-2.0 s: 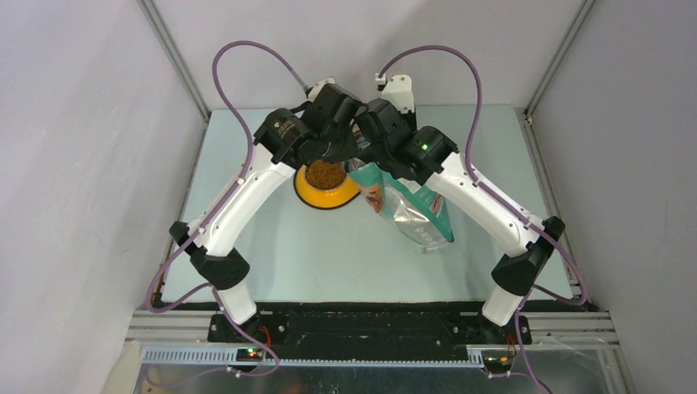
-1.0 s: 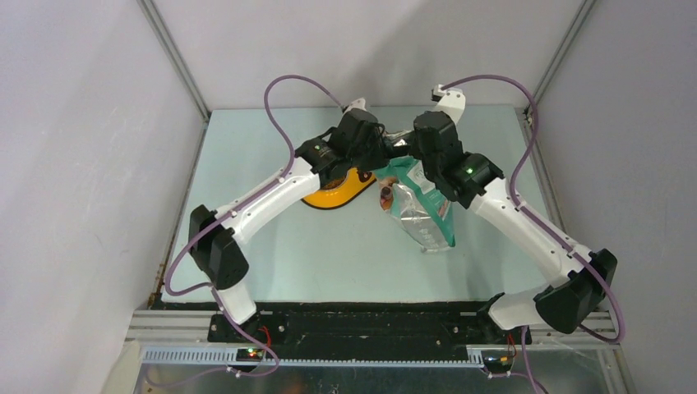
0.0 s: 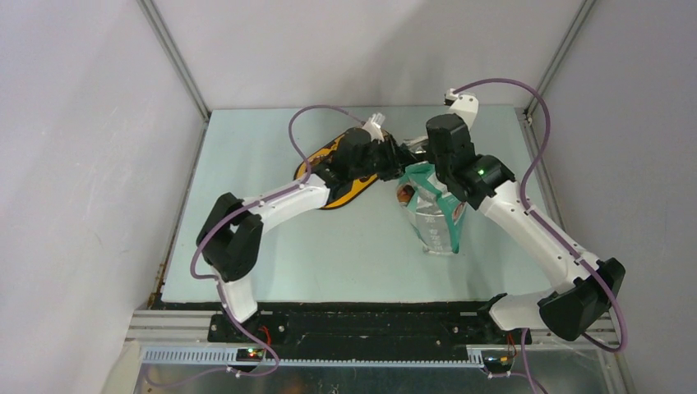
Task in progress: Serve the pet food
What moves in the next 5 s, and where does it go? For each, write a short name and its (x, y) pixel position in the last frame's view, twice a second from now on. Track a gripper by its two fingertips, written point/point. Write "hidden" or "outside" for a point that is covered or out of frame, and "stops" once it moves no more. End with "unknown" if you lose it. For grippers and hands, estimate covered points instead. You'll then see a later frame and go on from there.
teal pet food bag: (430, 196) (428, 202) (423, 202) (420, 205) (420, 207) stops
metal scoop: hidden (408, 167) (395, 172) (392, 175) (391, 179) (386, 185) (385, 189) (386, 187) (384, 190) (381, 192) (378, 197)
robot's left gripper: (419, 171)/(422, 169) (403, 178)/(405, 176) (380, 178)/(383, 176) (377, 179)/(380, 177) (381, 170)/(384, 168) (375, 177)/(378, 176) (358, 181)/(360, 180) (363, 183)/(366, 184) (358, 200)/(361, 204) (358, 199)/(361, 204) (350, 204)/(353, 210)

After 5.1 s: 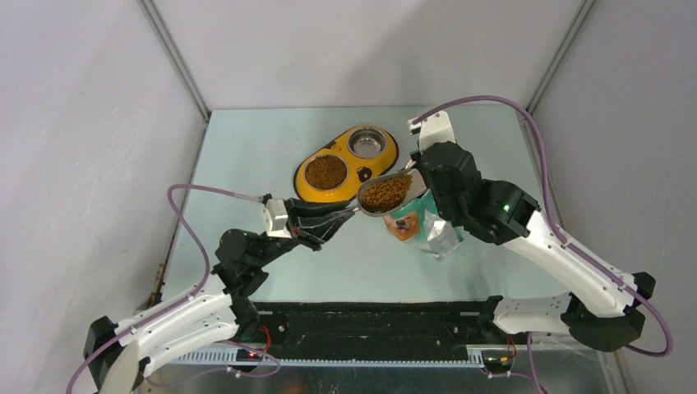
teal pet food bag: (424, 210) (425, 210) (426, 211) (428, 210) (425, 204) (403, 221) (393, 230) (394, 227) stops
metal scoop: (378, 197) (375, 199) (363, 203) (391, 193) (393, 183) hidden hidden hidden hidden hidden hidden
robot's left gripper: (350, 204)/(353, 210) (347, 206)/(350, 212) (333, 204)/(336, 210) (362, 197)/(364, 203) (362, 185)/(365, 191) (362, 189)/(365, 194) (383, 187)/(385, 192) (393, 179)/(396, 182) stops
robot's right gripper: (436, 150)/(436, 150) (440, 148)/(440, 148) (443, 146)/(443, 146) (446, 139)/(446, 139) (465, 116)/(466, 116) (431, 139)/(447, 136) (396, 180)/(415, 171) (391, 217)/(411, 203) (370, 207)/(396, 196) (373, 213)/(397, 204) (385, 204)/(393, 203)

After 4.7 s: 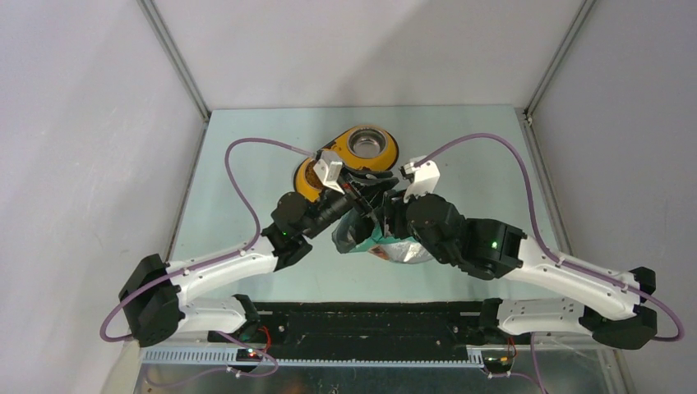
teal pet food bag: (394, 226) (399, 223) (406, 216) (410, 213) (408, 215) stops
robot's left gripper: (395, 175)/(398, 179) (382, 183)/(385, 187) (360, 189)/(363, 192) (369, 200)/(372, 203) (363, 205)/(367, 209) (353, 198)/(361, 205) (344, 201)/(356, 209) (355, 201)/(378, 218) (354, 208)/(374, 221) (354, 206)/(371, 214) (357, 212)/(371, 219)
robot's right gripper: (377, 210)/(396, 204) (397, 196)/(397, 196) (425, 178)/(425, 178) (423, 179)/(423, 179) (417, 183)/(417, 183) (413, 186)/(413, 186) stops

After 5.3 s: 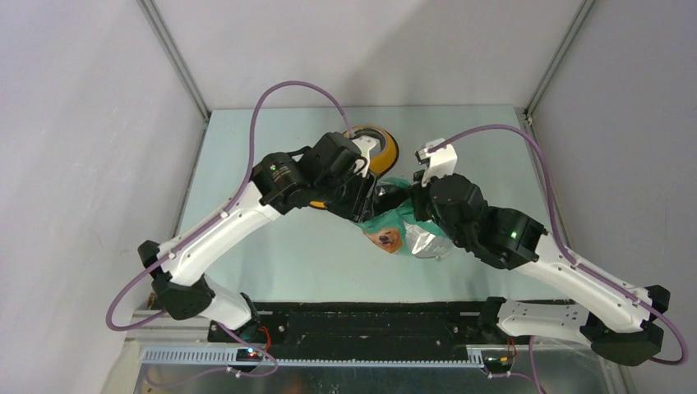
robot's left gripper: (356, 210)/(371, 216) (349, 198)/(365, 204) (354, 210)/(366, 214) (358, 217)/(366, 221) (363, 225)/(365, 226) (355, 218)/(358, 220) (351, 214)/(353, 218) (348, 216)/(351, 220) (356, 212)/(358, 215) (373, 214)/(375, 217) (368, 211)/(371, 213)

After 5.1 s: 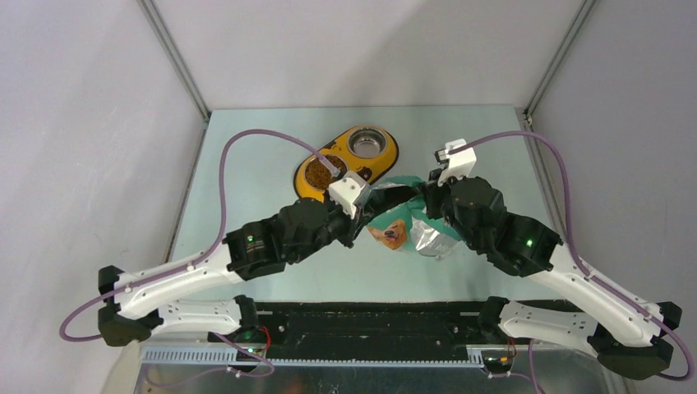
teal pet food bag: (411, 217) (410, 217) (408, 217) (408, 213) (409, 211) (412, 209) (414, 208) (421, 194) stops
robot's left gripper: (368, 211)/(371, 214) (362, 218)/(365, 222) (356, 221)/(358, 224) (360, 211)/(363, 215) (366, 209)/(368, 213) (381, 193)/(385, 197) (377, 188)/(381, 192) (402, 155)/(406, 158) (416, 143)/(420, 146) (415, 129)/(419, 132) (416, 122)/(420, 124)
robot's right gripper: (423, 184)/(423, 184) (423, 184)/(423, 184) (418, 186)/(418, 186) (420, 174)/(420, 174) (425, 171)/(425, 171) (428, 167)/(428, 167) (427, 169)/(428, 169) (451, 142)/(454, 141) (438, 149)/(452, 135) (421, 169)/(431, 151) (404, 159)/(413, 141)

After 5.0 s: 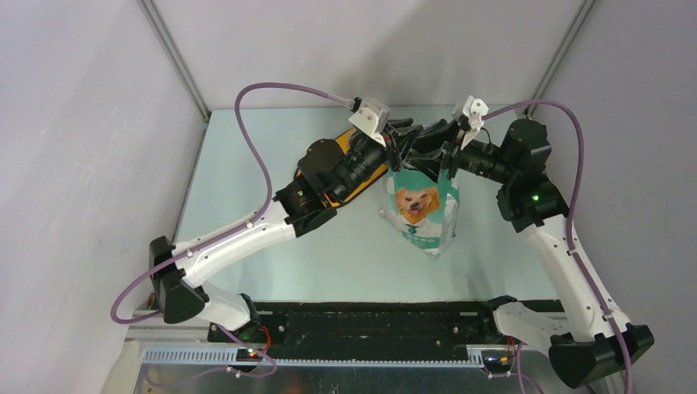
robot's left gripper: (416, 121)/(420, 124) (419, 122)/(423, 125) (414, 131)/(417, 133) (415, 131)/(418, 133) (383, 116)/(416, 131) (360, 145)/(388, 143) (379, 158)/(404, 149) (376, 161)/(391, 154) (383, 165)/(394, 160) (388, 162)/(393, 159) (393, 165)/(398, 163)
robot's right gripper: (405, 158)/(414, 140) (399, 162)/(404, 146) (397, 165)/(399, 154) (396, 158)/(397, 157) (398, 160)/(398, 159) (398, 162)/(398, 162) (396, 163)/(396, 163) (395, 164)/(395, 163) (395, 163)/(395, 162) (396, 164)/(396, 163) (409, 169)/(425, 141)

